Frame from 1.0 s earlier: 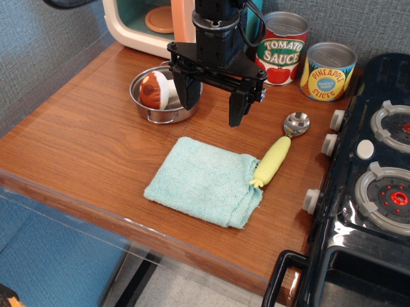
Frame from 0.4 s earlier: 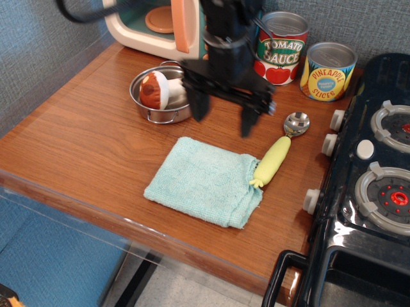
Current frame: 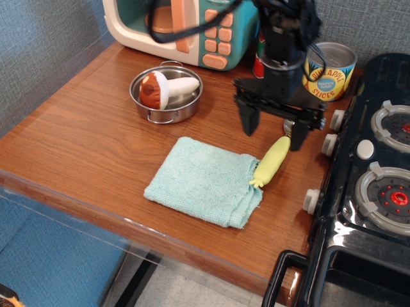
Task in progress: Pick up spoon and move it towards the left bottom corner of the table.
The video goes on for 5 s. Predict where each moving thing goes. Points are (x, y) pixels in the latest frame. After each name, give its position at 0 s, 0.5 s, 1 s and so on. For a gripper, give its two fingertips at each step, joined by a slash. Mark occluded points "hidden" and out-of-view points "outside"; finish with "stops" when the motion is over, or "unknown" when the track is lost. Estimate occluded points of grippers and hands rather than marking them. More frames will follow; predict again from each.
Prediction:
spoon with yellow-green handle: (279, 150) (280, 151) (284, 152) (292, 147) (297, 143) (297, 143) (297, 143) (296, 143) (294, 143) (258, 114) (228, 78)
black robot gripper: (249, 134)/(295, 150) (266, 146)/(303, 159) (277, 147)/(295, 155) (305, 110)/(317, 115) (291, 88)/(299, 91) (266, 117)/(299, 134) (265, 143)/(302, 166) (270, 152)/(296, 168) (274, 157)/(293, 168) (238, 128)/(261, 137) (206, 95)/(231, 104)

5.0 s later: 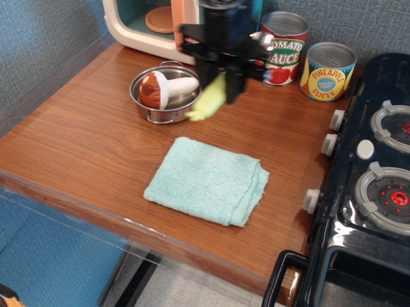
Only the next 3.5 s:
spoon with yellow-green handle: (228, 78) (114, 71) (59, 81) (62, 106) (63, 114) stops
black robot gripper: (206, 95)/(231, 104) (96, 83)/(116, 94) (39, 91)/(61, 102) (43, 115)/(63, 125) (45, 122)/(65, 131) (42, 96)/(72, 111) (49, 88)/(79, 103) (49, 88)/(79, 103)

